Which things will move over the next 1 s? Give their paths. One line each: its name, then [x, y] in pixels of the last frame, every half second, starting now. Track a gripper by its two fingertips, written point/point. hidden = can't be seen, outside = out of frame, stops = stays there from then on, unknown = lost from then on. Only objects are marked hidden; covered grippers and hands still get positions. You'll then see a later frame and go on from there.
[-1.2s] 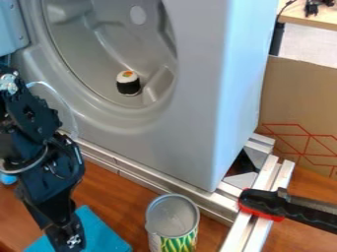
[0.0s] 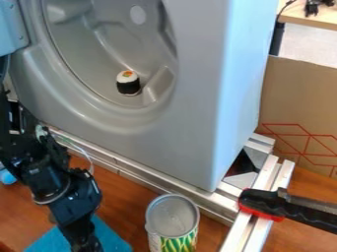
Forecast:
blue cloth: [75, 250] [70, 243] [59, 231]
black robot gripper: [94, 250]/[75, 250] [85, 248]/[67, 238] [71, 241]/[53, 222]

